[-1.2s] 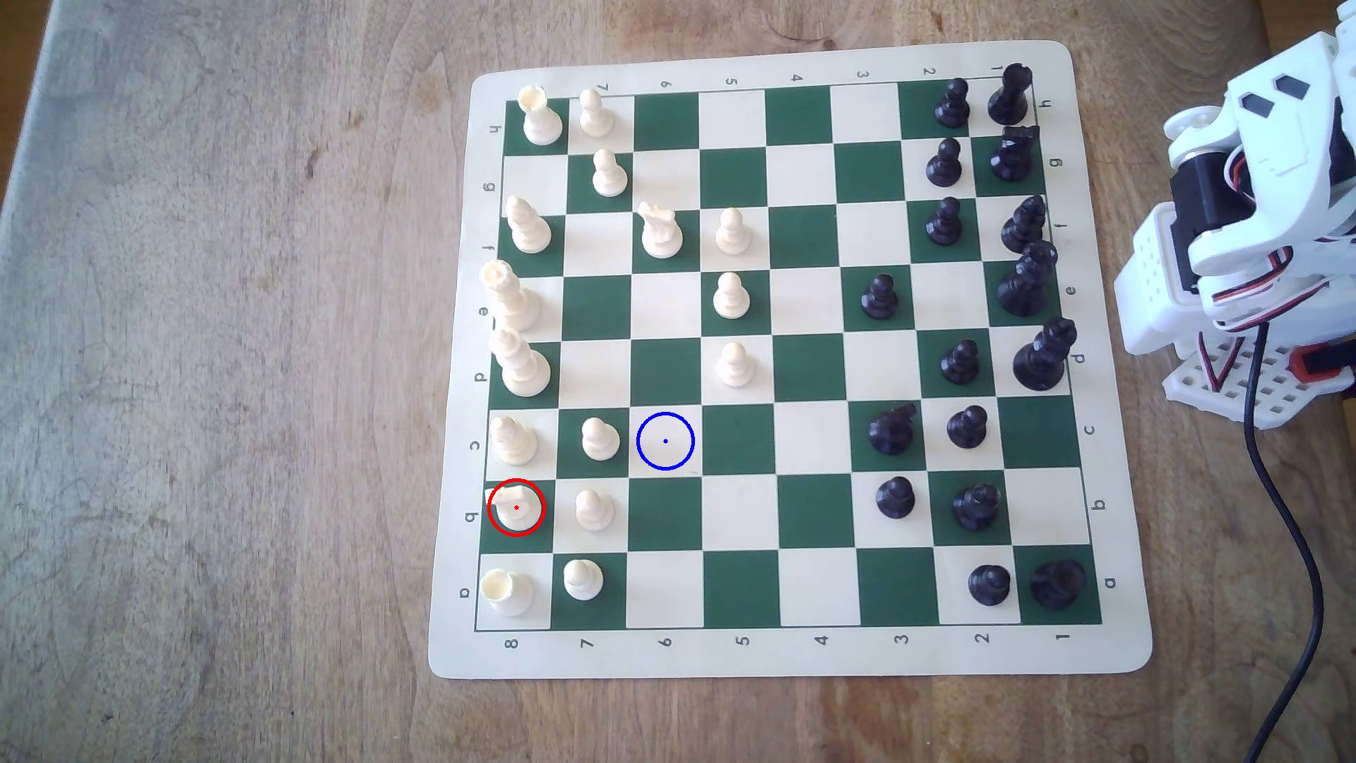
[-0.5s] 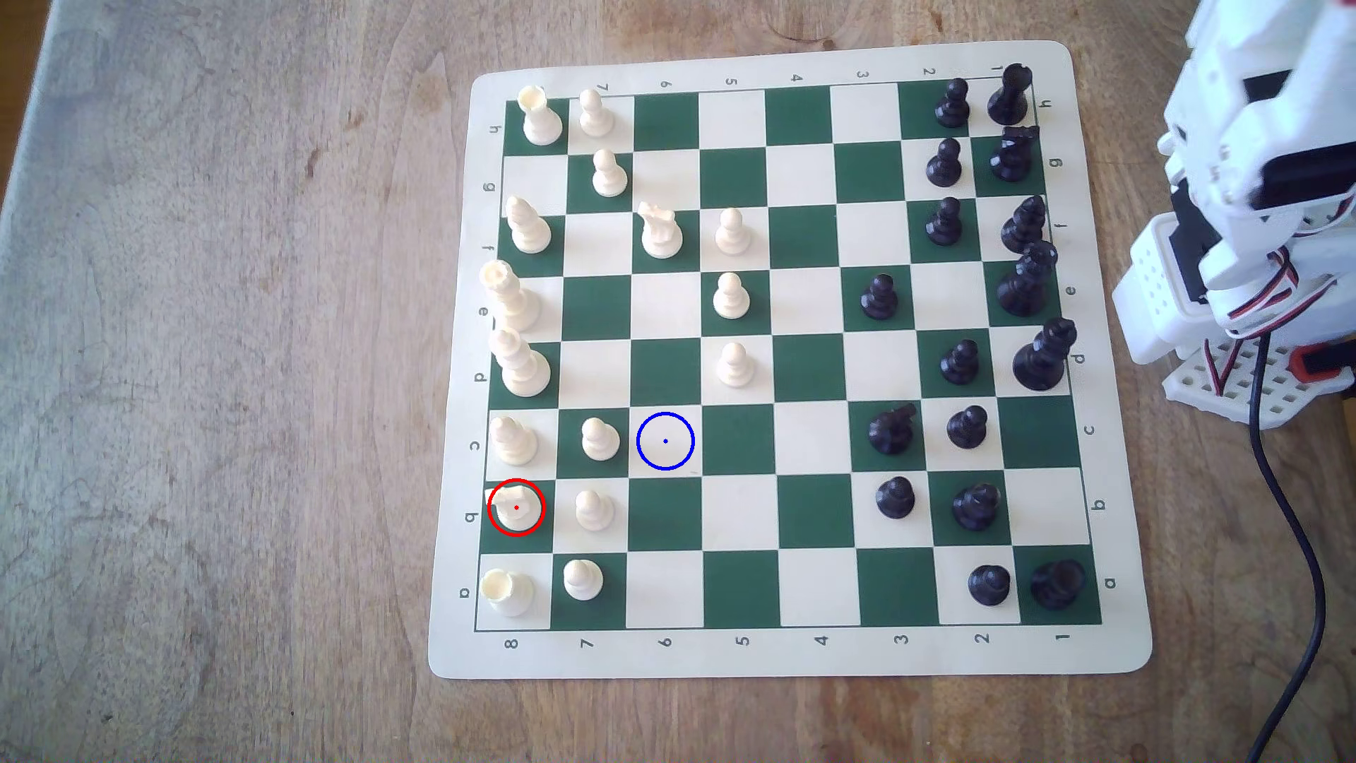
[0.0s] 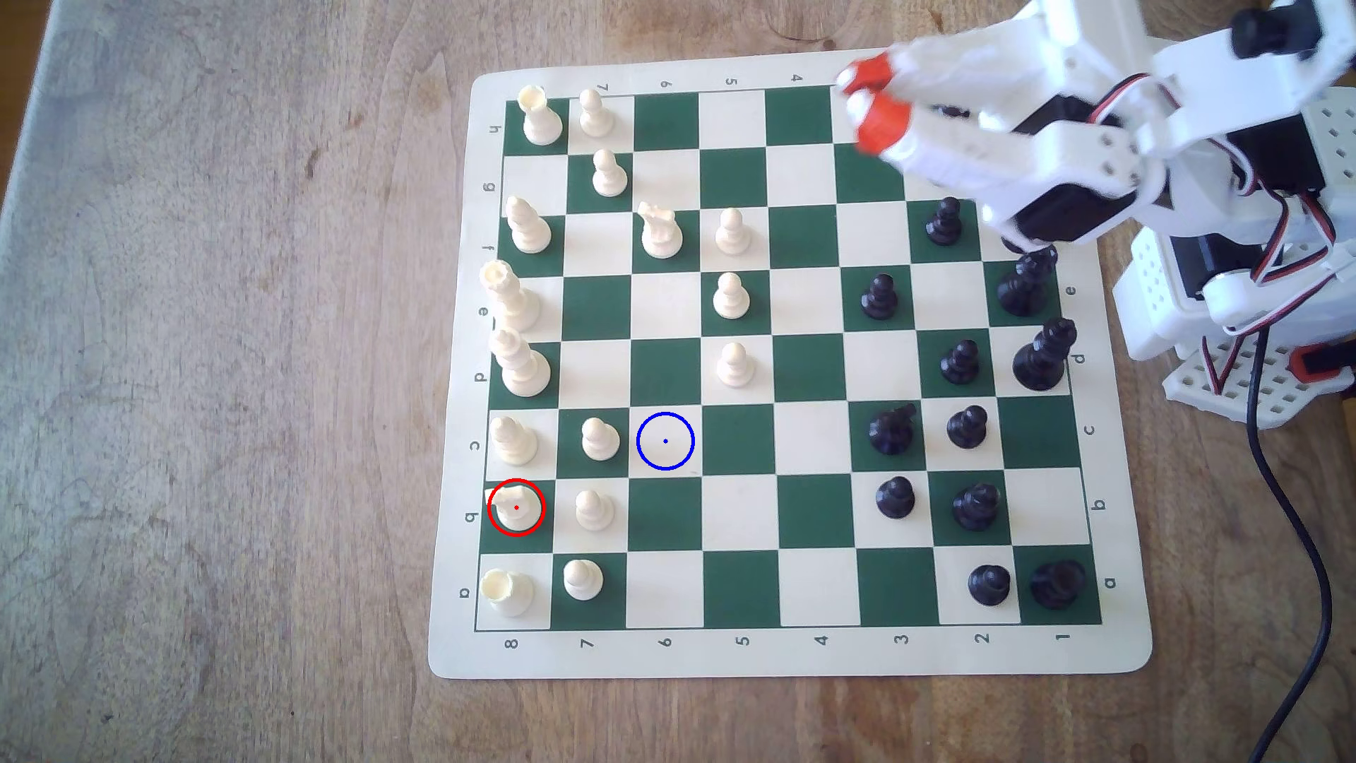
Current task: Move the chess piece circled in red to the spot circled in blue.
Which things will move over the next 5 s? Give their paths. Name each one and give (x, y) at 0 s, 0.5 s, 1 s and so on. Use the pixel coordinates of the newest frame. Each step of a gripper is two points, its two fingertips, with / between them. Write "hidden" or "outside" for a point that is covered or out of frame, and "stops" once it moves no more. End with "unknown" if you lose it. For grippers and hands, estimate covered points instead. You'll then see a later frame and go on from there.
gripper: (816, 104)/(817, 112) (698, 244)/(700, 252) (603, 289)/(605, 308) (615, 395)/(624, 434) (568, 449)/(575, 478) (533, 478)/(539, 508) (521, 465)/(525, 494) (508, 487)/(513, 515) (493, 491)/(498, 520) (491, 494)/(494, 510) (492, 494)/(493, 502)

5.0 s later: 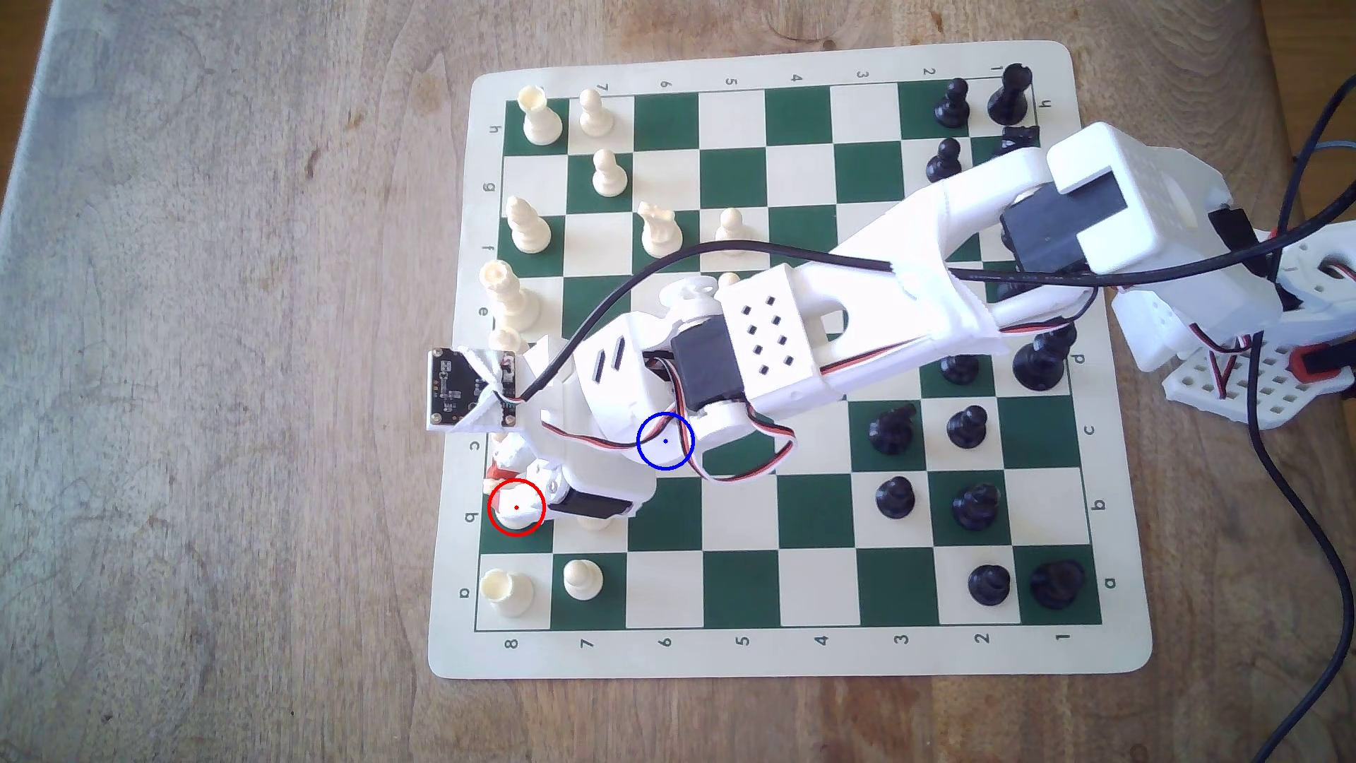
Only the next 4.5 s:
white knight chess piece: (517, 507) (514, 496) (564, 451) (607, 440) (646, 439) (670, 439) stops
gripper: (492, 494)/(493, 502) (495, 490)/(496, 497) (533, 431)/(534, 438) (640, 431)/(642, 438) (650, 442)/(652, 449) (643, 427)/(644, 433) (642, 426)/(643, 433) (632, 427)/(633, 434) (647, 429)/(655, 467) (683, 426)/(695, 470)

